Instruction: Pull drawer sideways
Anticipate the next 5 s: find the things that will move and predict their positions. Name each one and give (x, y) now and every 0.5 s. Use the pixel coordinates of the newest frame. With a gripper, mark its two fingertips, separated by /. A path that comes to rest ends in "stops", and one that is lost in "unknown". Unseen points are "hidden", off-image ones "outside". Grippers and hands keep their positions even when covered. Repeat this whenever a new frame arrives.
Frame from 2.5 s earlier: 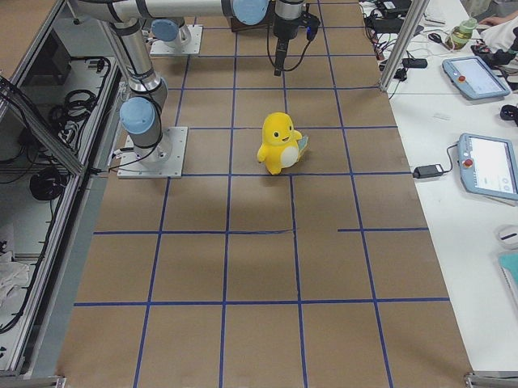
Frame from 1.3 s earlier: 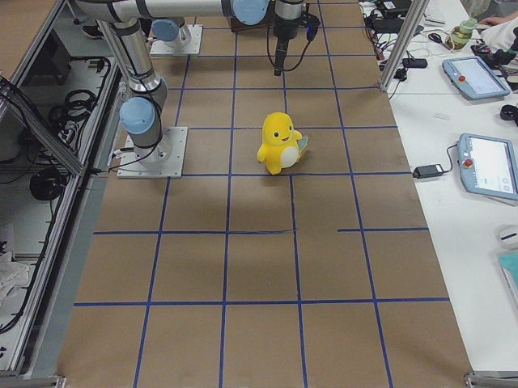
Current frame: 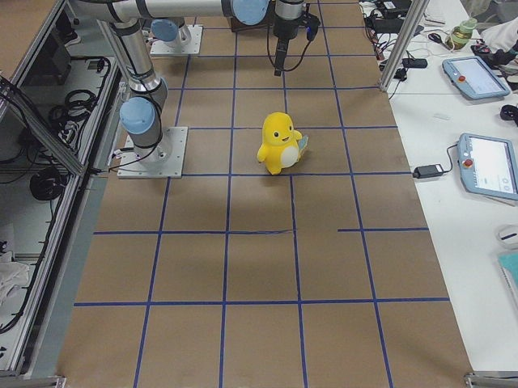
robot's left gripper: outside (273, 4)/(276, 17) (272, 6)/(272, 23) outside/(268, 11) outside/(267, 10) outside/(268, 11) outside/(267, 8) outside/(266, 6) outside/(268, 0) stops

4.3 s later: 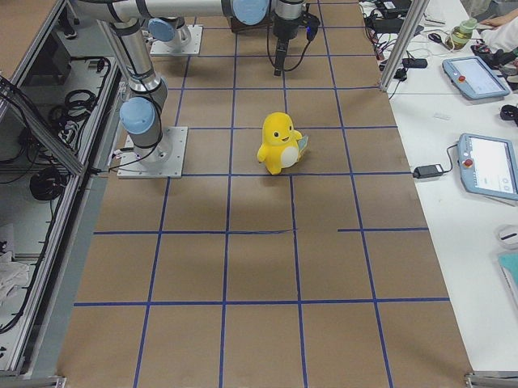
dark wooden drawer: (252, 19) (252, 19) (252, 19) (252, 19) (253, 19) (254, 19) (256, 19) (258, 19) (260, 19) stops
robot's left gripper: outside/(268, 1) outside/(268, 2) outside/(269, 4) (271, 1)/(270, 5) (272, 4)/(271, 8) (272, 4)/(271, 9) (275, 5)/(274, 9) (275, 7)/(274, 11) (276, 8)/(274, 12) (276, 9)/(275, 13) (278, 1)/(274, 16)

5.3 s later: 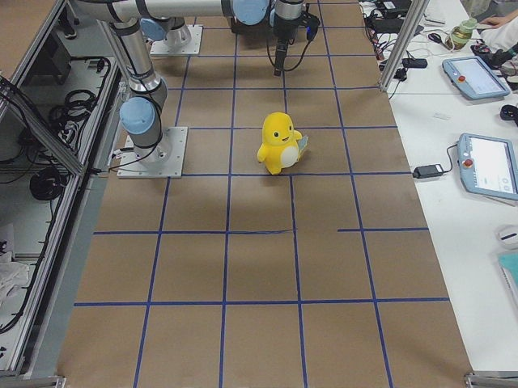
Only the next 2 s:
robot's left gripper: outside/(273, 17) outside/(273, 15) outside/(270, 7) outside outside

